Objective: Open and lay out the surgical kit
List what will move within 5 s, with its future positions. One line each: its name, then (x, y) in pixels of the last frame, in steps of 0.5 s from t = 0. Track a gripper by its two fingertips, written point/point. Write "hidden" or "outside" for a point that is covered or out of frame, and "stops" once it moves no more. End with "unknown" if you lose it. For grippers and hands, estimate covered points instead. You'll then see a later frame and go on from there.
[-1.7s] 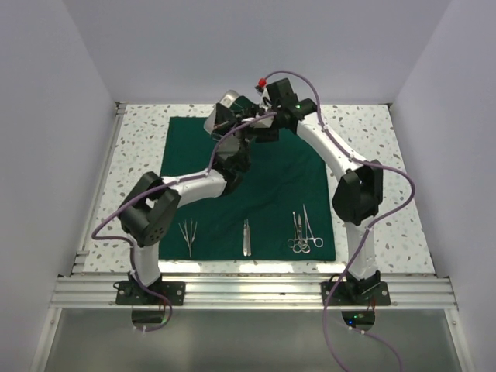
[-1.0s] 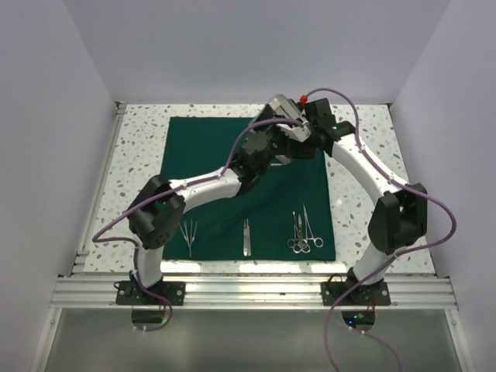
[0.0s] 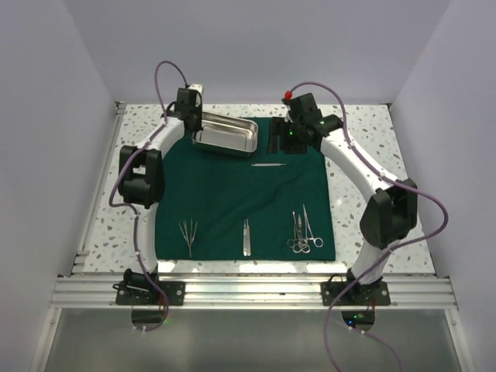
robot's left gripper: (196, 126)/(196, 126) (176, 134)/(197, 134) (175, 129)/(196, 128) (177, 141)/(197, 140) (184, 141)/(204, 141) (183, 142)/(204, 142) (184, 146)/(203, 146) (182, 152)/(201, 153) (183, 152)/(203, 152) (186, 150)/(204, 150) (187, 150)/(206, 150)
robot's right gripper: (268, 151)/(286, 152) (269, 161)/(286, 158) (268, 163)/(283, 157) (264, 163)/(279, 158) (261, 167)/(277, 162) (260, 168)/(275, 160) (262, 169)/(268, 165) (264, 167)/(264, 167) (267, 167)/(267, 167) (268, 159)/(268, 159) (273, 160)/(274, 160)

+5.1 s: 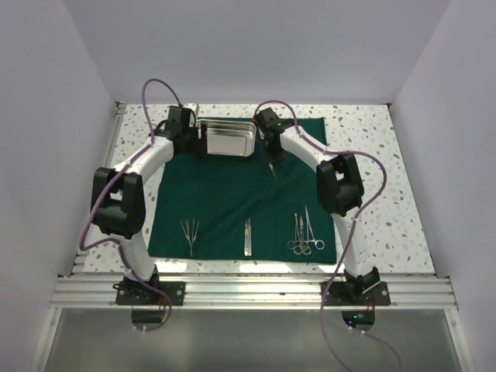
slim steel scalpel handle: (270, 164) (270, 162) (270, 165) (270, 162) (270, 162) (265, 204) (266, 235) (260, 239) (282, 239) (300, 233) (284, 202)
fanned steel tweezers: (191, 235) (191, 235) (191, 235) (191, 235) (191, 235) (191, 235) (188, 234) (181, 233) (184, 234) (188, 236) (188, 236)
pair of flat steel scalpel handles: (248, 238) (248, 238) (248, 238) (248, 238) (248, 238) (248, 238) (245, 238) (237, 239) (241, 239) (245, 240) (245, 240)
ring-handled scissors and clamps: (305, 235) (305, 235) (305, 235) (305, 235) (305, 235) (304, 235) (302, 237) (294, 241) (302, 240) (312, 239) (312, 239)
robot's left gripper: (188, 149)/(206, 150) (189, 150)/(207, 150) (190, 151)/(207, 151) (190, 151)/(208, 151) (191, 151)/(208, 151) (187, 149)/(209, 147) (191, 149)/(213, 147) (193, 148)/(215, 146) (191, 148)/(214, 147) (190, 143)/(212, 142) (188, 141)/(211, 139)
robot's right gripper: (275, 162)/(275, 162) (268, 165)/(277, 162) (270, 172)/(273, 171) (272, 170)/(273, 169) (275, 162)/(276, 162) (261, 216)/(261, 216) (261, 241)/(262, 241) (259, 243)/(260, 243) (271, 242)/(272, 242) (302, 238)/(302, 238) (282, 200)/(283, 200)

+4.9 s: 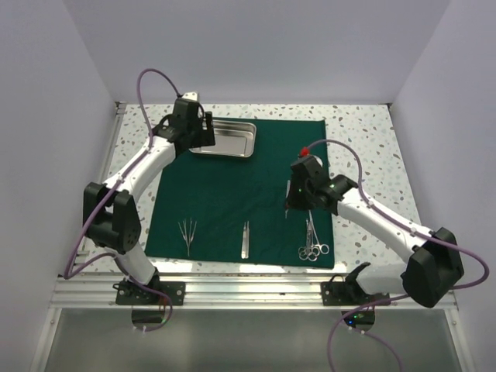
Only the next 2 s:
slim steel scalpel handle: (288, 199) (257, 218) (252, 228) (248, 238) (248, 239)
robot's left gripper: (188, 141)/(211, 139) (185, 143)/(208, 141) (180, 149)/(204, 146) (175, 146)/(199, 143) (171, 149)/(197, 148)
robot's right gripper: (286, 205)/(286, 205) (256, 222)/(257, 222) (248, 241)/(249, 241) (235, 225)/(261, 226) (318, 186)/(347, 183)

